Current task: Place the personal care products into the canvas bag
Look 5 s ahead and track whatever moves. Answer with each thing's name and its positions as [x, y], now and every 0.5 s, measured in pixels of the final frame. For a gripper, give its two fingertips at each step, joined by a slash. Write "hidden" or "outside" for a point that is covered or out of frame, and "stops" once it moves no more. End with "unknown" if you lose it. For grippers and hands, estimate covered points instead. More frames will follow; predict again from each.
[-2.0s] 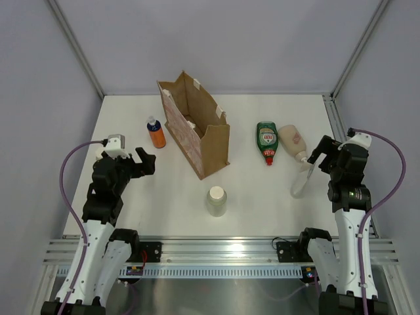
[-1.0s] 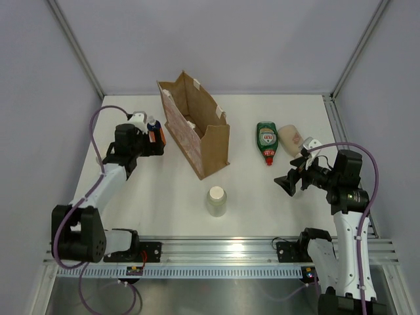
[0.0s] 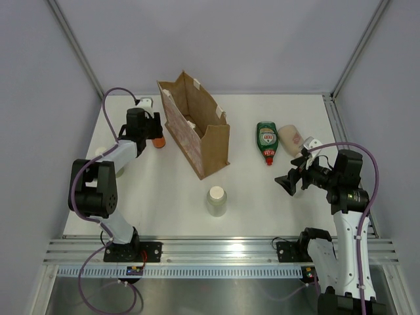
orange bottle with blue top: [156, 134] [155, 138] [162, 138] [192, 109] [201, 116] [202, 125] [196, 127] stops
robot's left gripper: [149, 128]/[160, 128] [146, 132]/[159, 131] [148, 133]/[159, 130] [182, 93]/[193, 89] [192, 112]/[204, 109] [196, 112]/[212, 108] [165, 93]/[188, 96] [148, 158]/[170, 164] [148, 166]/[170, 173] stops
robot's right gripper: [276, 178]/[291, 162] [277, 177]/[292, 161] [277, 178]/[292, 161] [276, 178]/[292, 162] [276, 179]/[292, 162] [277, 176]/[292, 162] [282, 146]/[302, 143] [261, 140]/[281, 137] [256, 146]/[276, 145] [257, 143]/[277, 142] [257, 148]/[275, 143]

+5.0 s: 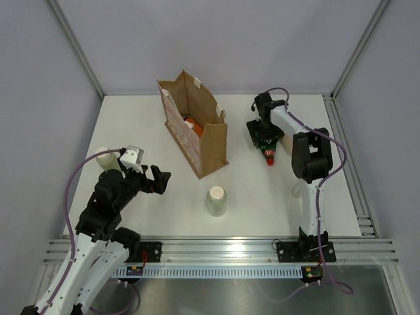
green bottle with red cap: [267, 141] [263, 145] [264, 146] [260, 146] [258, 146] [253, 148] [254, 150] [252, 149] [249, 145] [250, 142] [251, 139]
robot's left gripper: [148, 166]/[170, 173] [149, 167]/[170, 173] [152, 167]/[172, 175] [154, 167]/[174, 175] [159, 167]/[178, 177] [170, 171]/[185, 182] [168, 178]/[183, 186] [165, 180]/[181, 188] stops
robot's right gripper: [257, 148]/[274, 143] [255, 154]/[267, 147] [261, 152]/[269, 152] [263, 154]/[268, 154] [260, 150]/[265, 150] [259, 153]/[263, 154] [260, 157]/[264, 155] [257, 158]/[262, 154] [249, 157]/[258, 150] [251, 152]/[258, 148] [253, 151]/[261, 146]

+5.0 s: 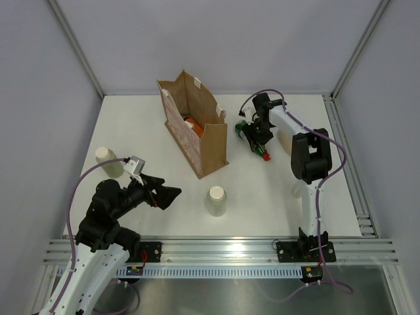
green bottle with red cap: [251, 139] [250, 138] [257, 144] [254, 111] [210, 91] hidden hidden hidden hidden hidden hidden
pale green bottle with white cap: [110, 163] [110, 163] [110, 163] [110, 163] [110, 163] [110, 163] [110, 163] [110, 163] hidden [111, 162] [115, 156]
robot's left gripper: [165, 180]/[181, 189] [165, 180]/[181, 188] [166, 180]/[181, 189] [161, 181]/[177, 186] [154, 179]/[172, 181] [141, 176]/[161, 177] [130, 181]/[151, 172] [119, 181]/[140, 166] [104, 175]/[125, 161] [102, 170]/[123, 159] [105, 160]/[120, 153]
robot's right gripper: [253, 151]/[261, 146] [250, 151]/[256, 147] [253, 157]/[259, 156] [254, 129]/[260, 127] [209, 102]/[214, 95] [192, 120]/[198, 114] [191, 129]/[206, 116] [228, 119]/[242, 97] [256, 193]/[263, 170] stops

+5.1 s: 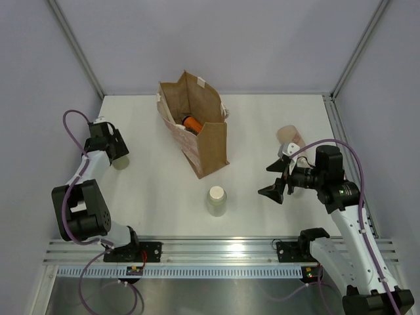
pale green bottle with white cap: [116, 154] [130, 147] [138, 137] [142, 113] [182, 92] [197, 119] [205, 129] hidden hidden hidden hidden
robot's left gripper: [108, 157]/[123, 151] [126, 149]/[139, 144] [130, 143]/[142, 136] [127, 118]/[138, 109] [175, 100]/[188, 94] [185, 127]/[203, 122] [169, 103]/[191, 103] [144, 151]/[166, 155] [148, 170]/[168, 174] [154, 179]/[171, 180] [163, 181]/[177, 180]
robot's right gripper: [259, 190]/[266, 169] [260, 189]/[268, 168] [260, 188]/[268, 168] [261, 188]/[268, 168] [261, 188]/[270, 168] [263, 184]/[274, 166] [278, 151]/[297, 140] [287, 135]/[306, 128] [283, 143]/[300, 138] [286, 146]/[303, 140] [288, 148]/[304, 140]

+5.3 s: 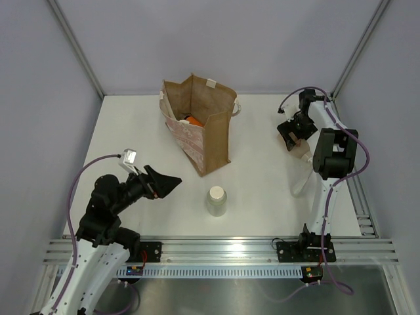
beige pump bottle: [297, 146] [297, 147] [297, 148] [291, 150] [277, 154] [273, 156] [271, 145] [271, 152] [274, 162] stops
robot's left gripper: [168, 179]/[181, 178] [175, 176]/[185, 175] [185, 174]/[194, 174] [196, 169]/[207, 170] [226, 161]/[242, 164] [242, 164]/[260, 164] [241, 160]/[260, 164] [233, 160]/[252, 166] [234, 162]/[250, 177] [232, 162]/[248, 179] [211, 172]/[227, 188]
robot's right gripper: [289, 150]/[304, 141] [289, 152]/[303, 141] [290, 155]/[302, 141] [287, 156]/[298, 144] [266, 157]/[279, 152] [265, 155]/[277, 155] [264, 144]/[274, 146] [265, 148]/[274, 149] [270, 158]/[283, 154] [267, 163]/[278, 154] [274, 166]/[287, 152]

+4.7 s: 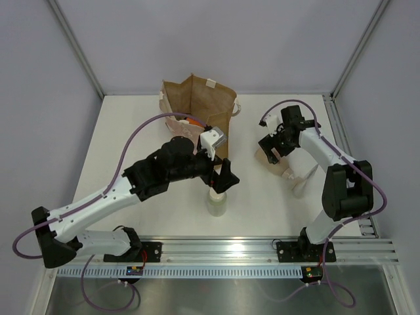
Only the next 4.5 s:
beige pump bottle: [274, 163] [276, 163] [276, 158] [277, 157] [278, 158] [273, 162] [269, 162] [267, 156] [264, 152] [264, 123]
robot's left gripper: [223, 162]/[239, 179] [203, 178]/[220, 193] [200, 180]/[216, 194] [200, 180]/[216, 194] [199, 180]/[215, 195] [198, 181]/[214, 195] [193, 180]/[209, 194] [197, 183]/[214, 197] [216, 161]/[230, 182] [193, 159]/[211, 180]
robot's right gripper: [270, 162]/[284, 150] [276, 174]/[288, 158] [270, 165]/[282, 151] [269, 163]/[280, 149] [272, 167]/[284, 153] [272, 169]/[284, 156] [263, 166]/[277, 160] [260, 158]/[271, 159] [258, 157]/[266, 160] [259, 131]/[264, 134]

